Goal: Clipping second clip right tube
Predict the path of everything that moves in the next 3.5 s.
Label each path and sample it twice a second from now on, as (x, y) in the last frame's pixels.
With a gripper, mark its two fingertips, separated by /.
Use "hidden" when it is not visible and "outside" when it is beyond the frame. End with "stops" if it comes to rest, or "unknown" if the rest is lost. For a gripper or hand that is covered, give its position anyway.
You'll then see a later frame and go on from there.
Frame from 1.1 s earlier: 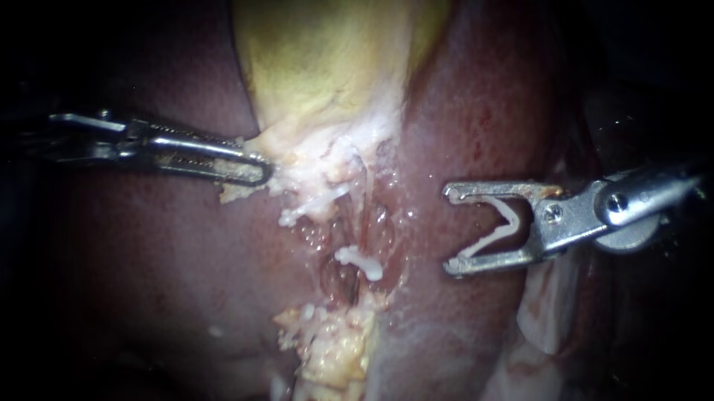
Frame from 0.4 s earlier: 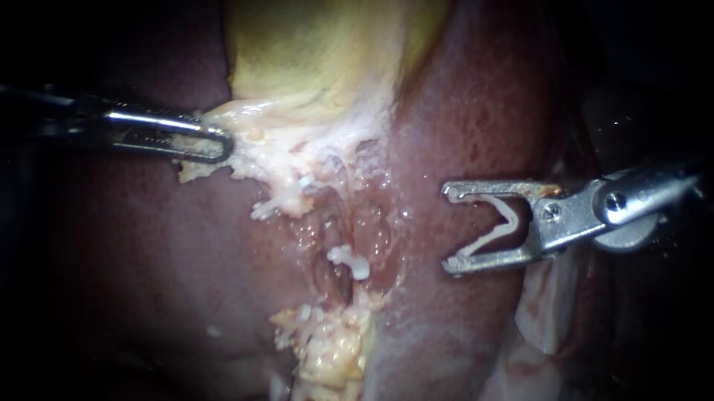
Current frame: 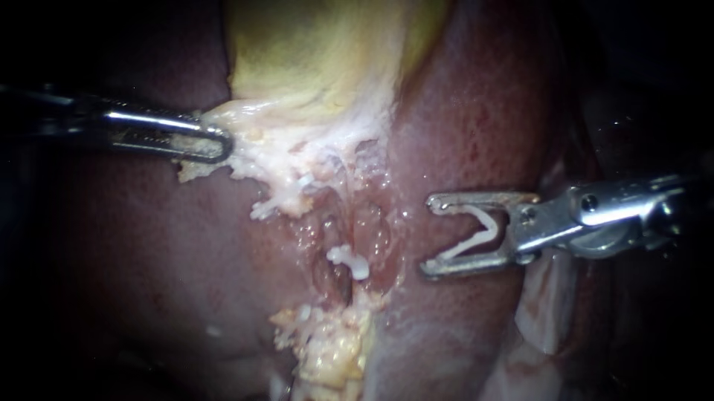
white surgical clip: (470, 234) (424, 236) (380, 234) (366, 236) (359, 242) (355, 258) (351, 264) (350, 258)
white surgical clip: (349, 261) (344, 260) (332, 260) (333, 260) (333, 265) (335, 275) (341, 277) (347, 281)
right gripper: (428, 202)/(423, 270) (388, 211)/(377, 270) (350, 211)/(334, 266) (334, 217)/(320, 265) (326, 224)/(314, 272) (319, 240)/(310, 291) (310, 257)/(306, 286) (305, 256)/(304, 270)

